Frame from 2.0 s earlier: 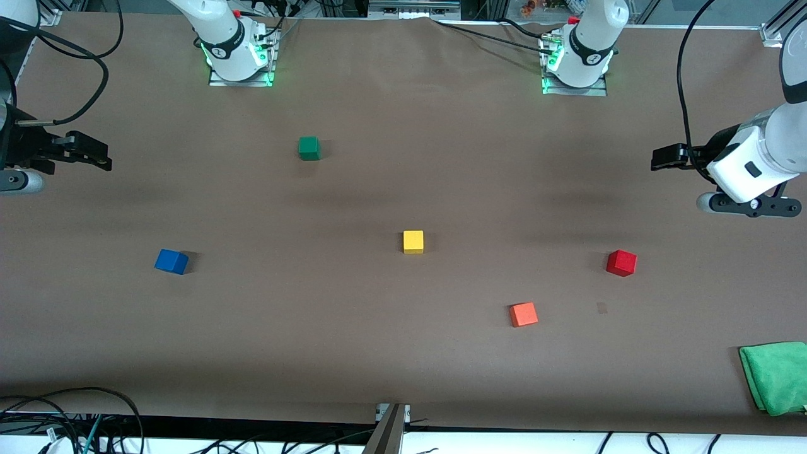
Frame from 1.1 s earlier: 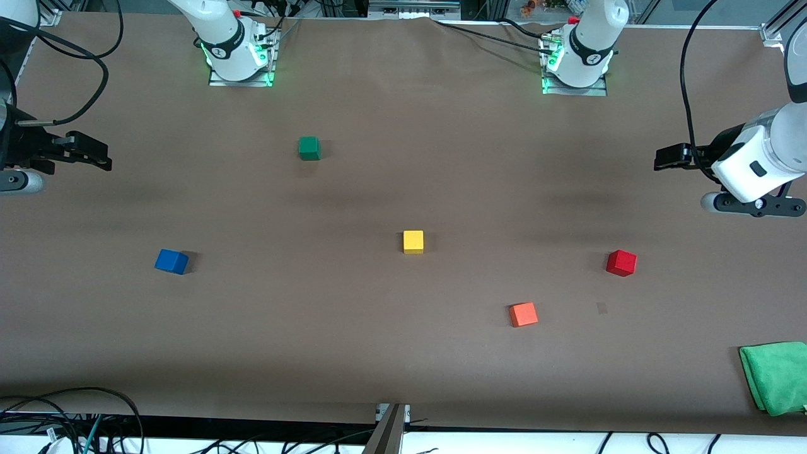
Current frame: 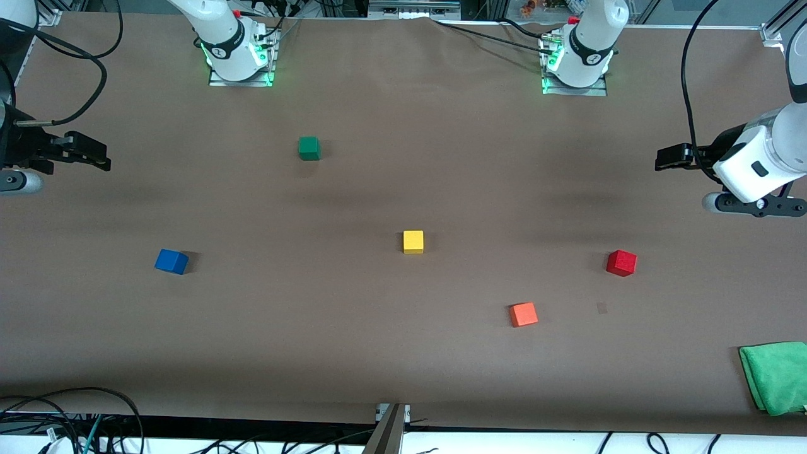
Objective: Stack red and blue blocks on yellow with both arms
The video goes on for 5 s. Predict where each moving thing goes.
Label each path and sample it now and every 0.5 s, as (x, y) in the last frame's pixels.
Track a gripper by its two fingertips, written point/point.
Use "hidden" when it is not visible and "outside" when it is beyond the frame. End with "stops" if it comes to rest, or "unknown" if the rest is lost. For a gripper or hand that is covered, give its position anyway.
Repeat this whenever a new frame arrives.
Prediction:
robot's left gripper: (658, 165)/(706, 169) (659, 165)/(707, 169) (660, 166)/(708, 170) (666, 205)/(709, 213) (643, 255)/(682, 264) (618, 272)/(654, 282) (620, 244)/(655, 253) (603, 246)/(637, 255) (607, 248)/(641, 257) (617, 254)/(651, 263) (605, 262)/(639, 270)

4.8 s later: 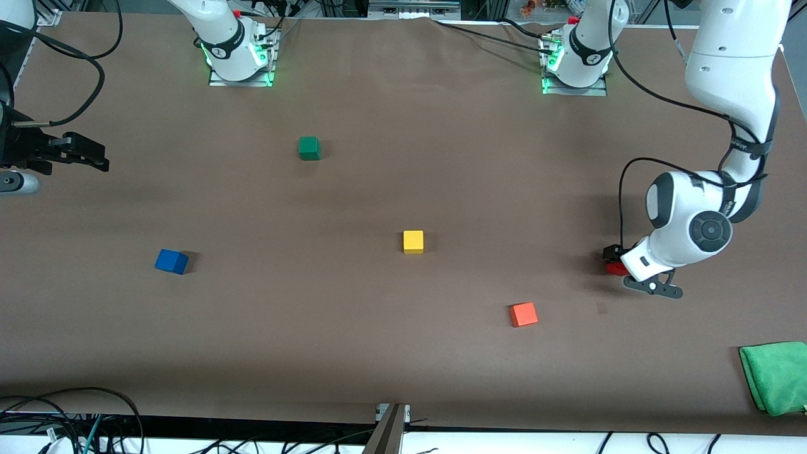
red block: (619, 262) (619, 263) (620, 264) (617, 255) (561, 237) (516, 230) hidden hidden hidden hidden hidden
robot's left gripper: (609, 260)/(643, 268) (606, 264)/(639, 271) (612, 266)/(632, 271) (610, 260)/(631, 263) (559, 243)/(582, 241) (516, 236)/(537, 229) (457, 220)/(476, 210) (424, 219)/(442, 210) (408, 234)/(426, 224) (408, 244)/(426, 233) (408, 244)/(426, 234)

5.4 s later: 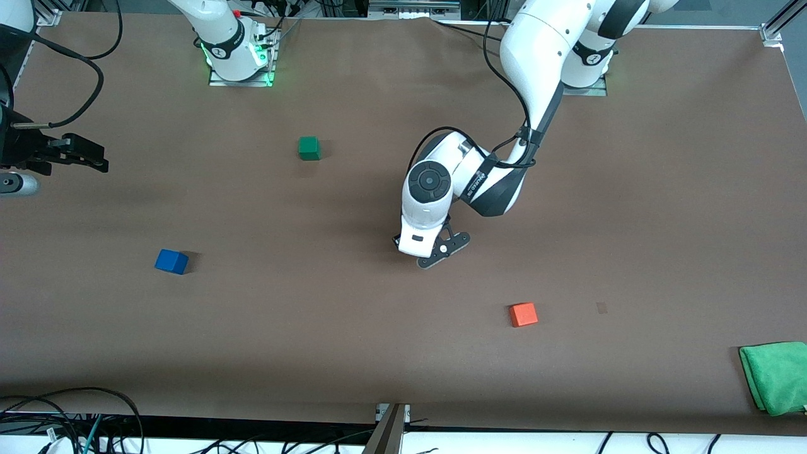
robot's left gripper: (410, 244)/(427, 234) (410, 244)/(427, 234) (409, 244)/(427, 234) (402, 248)/(432, 230) (408, 226)/(441, 207) (444, 210)/(482, 198) (499, 198)/(543, 193) (550, 193)/(596, 196) (640, 190)/(690, 199) (713, 201)/(763, 211) (699, 221)/(746, 231)
robot's right gripper: (52, 170)/(104, 167) (52, 170)/(104, 167) (52, 170)/(104, 167) (52, 170)/(104, 168) (57, 177)/(108, 175) (68, 206)/(116, 204) (104, 249)/(146, 248) (132, 273)/(169, 272) (150, 272)/(184, 271) (150, 267)/(184, 267) (150, 261)/(181, 262)

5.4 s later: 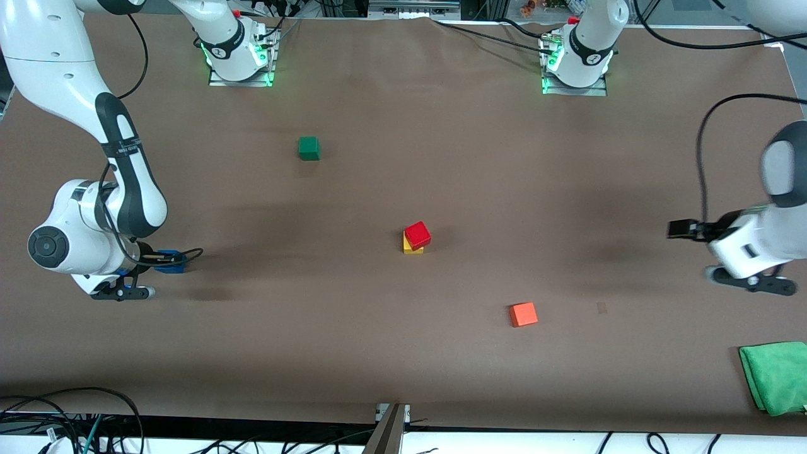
blue block: (171, 261) (209, 262) (246, 263) (308, 254) (375, 235) (403, 229) hidden hidden hidden hidden hidden
robot's left gripper: (671, 233)/(716, 241) (645, 236)/(690, 240) (641, 233)/(685, 237) (649, 190)/(695, 193) (661, 160)/(711, 163) (672, 153)/(723, 156) (686, 149)/(740, 153) (684, 154)/(737, 157) (674, 161)/(726, 165) (672, 160)/(723, 164) (668, 159)/(719, 164)
robot's right gripper: (158, 261)/(177, 262) (162, 272)/(183, 270) (212, 272)/(235, 268) (294, 254)/(317, 253) (364, 236)/(387, 237) (390, 234)/(412, 234) (399, 232)/(421, 232) stops

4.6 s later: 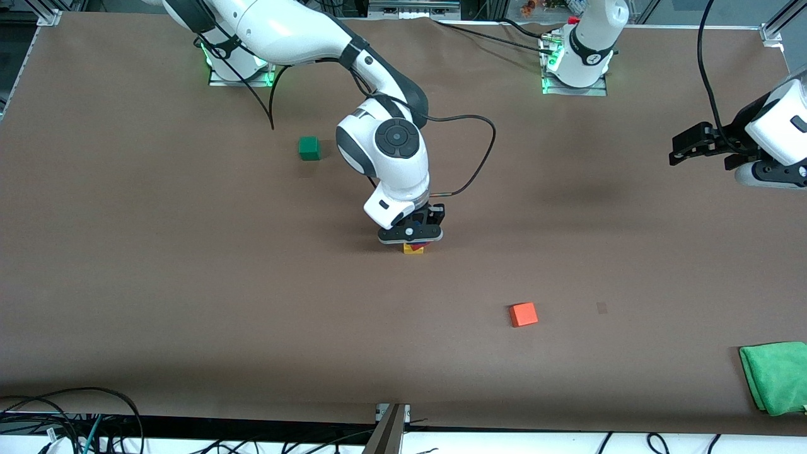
robot's left gripper: (672, 160)/(723, 164) (667, 159)/(718, 164) (673, 160)/(724, 164) (681, 161)/(732, 164) (678, 160)/(729, 163) (672, 160)/(722, 162) (667, 164)/(716, 166) (667, 165)/(715, 167) (667, 165)/(716, 167) (655, 164)/(704, 166) (649, 167)/(698, 168)
robot's right gripper: (403, 232)/(425, 231) (403, 232)/(425, 231) (402, 231)/(426, 230) (396, 231)/(433, 229) (350, 238)/(391, 235) (220, 234)/(268, 229) (80, 217)/(135, 214) (8, 173)/(65, 174) (29, 163)/(82, 163) stops

